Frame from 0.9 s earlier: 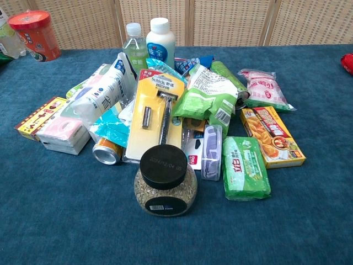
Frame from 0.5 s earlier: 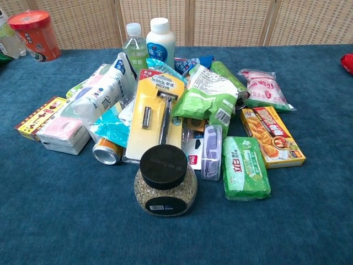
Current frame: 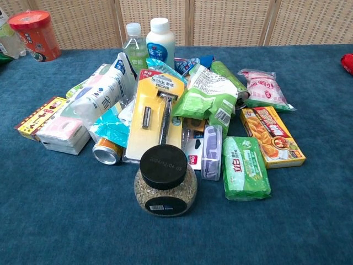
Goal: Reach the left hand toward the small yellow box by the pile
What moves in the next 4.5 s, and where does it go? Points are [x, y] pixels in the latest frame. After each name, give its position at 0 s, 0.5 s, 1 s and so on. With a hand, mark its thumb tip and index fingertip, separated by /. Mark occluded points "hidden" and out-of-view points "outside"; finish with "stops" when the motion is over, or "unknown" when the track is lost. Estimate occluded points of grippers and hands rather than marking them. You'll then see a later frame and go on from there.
small yellow and red box: [45, 119] [45, 119] [45, 119] [47, 117] [45, 115] [44, 114] [44, 114] [44, 114] [45, 113] [30, 86]
left robot hand: outside outside [12, 149]/[34, 113] [14, 145]/[32, 107] outside outside [21, 125]/[29, 84] [33, 128]/[38, 88] [40, 128]/[47, 99] [20, 102]/[26, 77]

